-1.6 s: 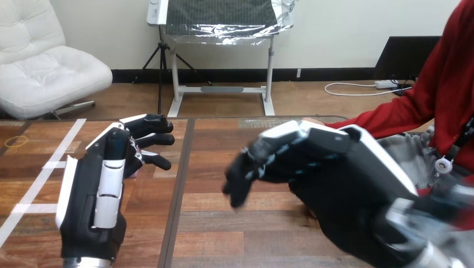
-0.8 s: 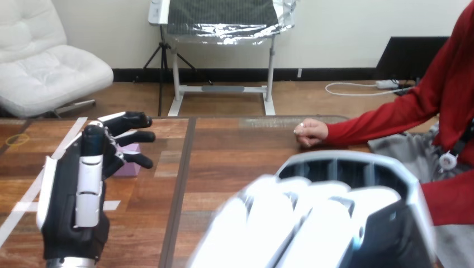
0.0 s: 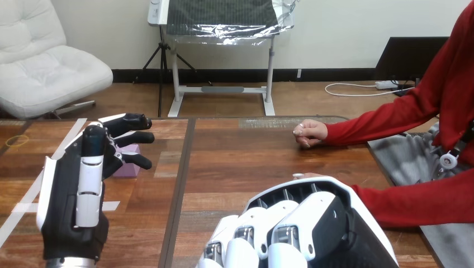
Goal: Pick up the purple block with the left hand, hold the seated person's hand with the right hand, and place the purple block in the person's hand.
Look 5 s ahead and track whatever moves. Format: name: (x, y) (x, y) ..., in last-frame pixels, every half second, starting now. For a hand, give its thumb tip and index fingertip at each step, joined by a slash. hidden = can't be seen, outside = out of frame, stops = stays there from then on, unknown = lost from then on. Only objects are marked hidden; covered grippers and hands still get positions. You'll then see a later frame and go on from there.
left robot hand: (94, 127)/(150, 123) (94, 127)/(150, 123) (93, 127)/(150, 123) (93, 127)/(150, 123) (92, 127)/(149, 124) (93, 128)/(149, 125) (94, 127)/(150, 124) (98, 126)/(153, 123) (100, 126)/(155, 123) (100, 126)/(155, 123) (104, 126)/(156, 122)
right robot hand: (367, 267)/(281, 267) (365, 265)/(283, 267) (363, 261)/(284, 267) (361, 259)/(285, 267) (334, 236)/(264, 267) (296, 161)/(205, 216) (334, 82)/(201, 84) (358, 68)/(230, 19) (341, 81)/(227, 33) (325, 92)/(220, 55) (320, 101)/(222, 67)
human hand on the left: (294, 131)/(301, 138) (294, 131)/(301, 139) (294, 132)/(301, 139) (294, 132)/(301, 139) (293, 132)/(300, 139) (293, 132)/(299, 139) (322, 121)/(327, 129) (336, 109)/(340, 119) (323, 107)/(327, 116) (317, 106)/(322, 115) (317, 107)/(322, 116)
human hand on the right: (294, 175)/(296, 188) (294, 175)/(296, 188) (294, 175)/(296, 188) (294, 175)/(296, 188) (294, 175)/(296, 188) outside (424, 86)/(417, 98) (427, 83)/(419, 96) (403, 98)/(397, 111) (383, 106)/(380, 119) (377, 109)/(374, 121)

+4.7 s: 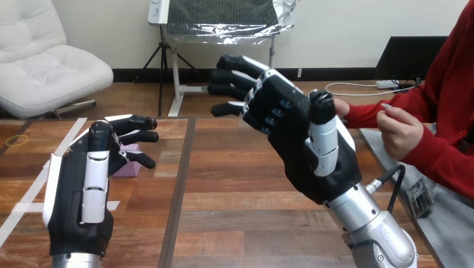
left robot hand: (100, 126)/(156, 123) (107, 127)/(157, 121) (114, 128)/(158, 119) (121, 129)/(159, 118) (125, 123)/(158, 113) (129, 116)/(155, 106) (131, 105)/(146, 92) (133, 93)/(138, 76) (143, 85)/(141, 65) (154, 93)/(144, 70) (165, 113)/(146, 86)
right robot hand: (321, 96)/(220, 61) (319, 104)/(224, 72) (317, 113)/(228, 83) (315, 121)/(232, 94) (315, 124)/(234, 98) (315, 126)/(236, 102) (315, 129)/(237, 107) (315, 132)/(238, 110) (317, 136)/(241, 115) (318, 140)/(242, 119) (317, 143)/(241, 122)
human hand on the left: (318, 106)/(323, 115) (317, 107)/(321, 116) (315, 109)/(320, 118) (313, 110)/(318, 119) (305, 118)/(310, 127) (297, 124)/(302, 133) (294, 124)/(299, 133) (292, 124)/(297, 133) (291, 123)/(296, 131) stops
human hand on the right: (381, 104)/(378, 117) (374, 112)/(371, 124) (367, 119)/(364, 131) (360, 127)/(357, 138) outside outside outside outside outside outside outside

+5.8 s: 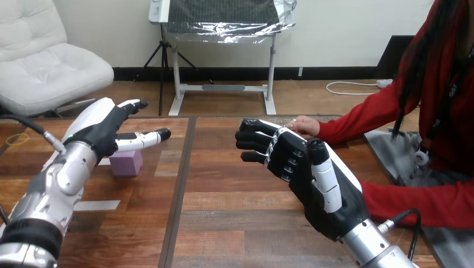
left robot hand: (169, 133)/(147, 104) (162, 137)/(139, 108) (151, 138)/(123, 113) (142, 147)/(110, 121) (139, 158)/(108, 130) (137, 166)/(113, 133) (136, 174)/(117, 135) (137, 176)/(120, 135) (139, 177)/(123, 135) (140, 180)/(128, 137) (140, 184)/(135, 143)

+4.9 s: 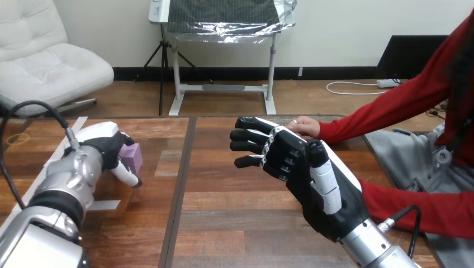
purple block: (126, 160) (127, 160) (131, 161) (132, 161) (133, 163) (133, 171) (130, 184) (133, 184) (137, 185) stops
left robot hand: (139, 184)/(134, 143) (143, 183)/(138, 146) (141, 172)/(140, 144) (143, 173)/(141, 144) (144, 171)/(142, 144) (143, 169)/(142, 150) (141, 174)/(140, 164) (148, 167)/(142, 155) (156, 161)/(144, 146) (161, 145)/(149, 132) (162, 124)/(153, 114)

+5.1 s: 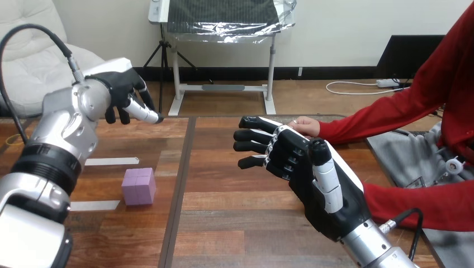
left robot hand: (161, 120)/(154, 110) (164, 122)/(156, 108) (169, 127)/(156, 104) (174, 139)/(157, 103) (177, 158)/(157, 110) (160, 173)/(139, 131) (154, 181)/(131, 141) (153, 189)/(135, 152) (152, 194)/(137, 153) (150, 198)/(139, 153) (148, 203)/(141, 154)

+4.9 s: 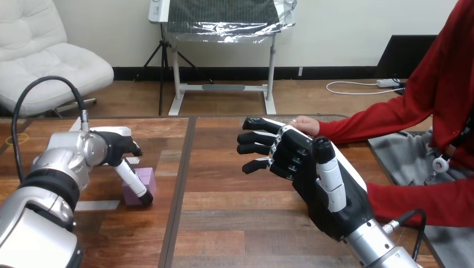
left robot hand: (149, 202)/(141, 154) (147, 204)/(142, 156) (145, 206)/(143, 159) (140, 211)/(142, 163) (137, 215)/(140, 167) (139, 216)/(140, 167) (143, 213)/(146, 168) (146, 208)/(153, 168) (147, 205)/(156, 169) (146, 204)/(155, 171) (146, 203)/(153, 172)
right robot hand: (323, 141)/(244, 124) (323, 142)/(242, 123) (323, 143)/(241, 122) (323, 144)/(240, 121) (323, 145)/(239, 121) (324, 146)/(240, 122) (324, 149)/(240, 124) (323, 152)/(239, 126) (323, 153)/(240, 126) (325, 152)/(243, 125) (327, 151)/(245, 123)

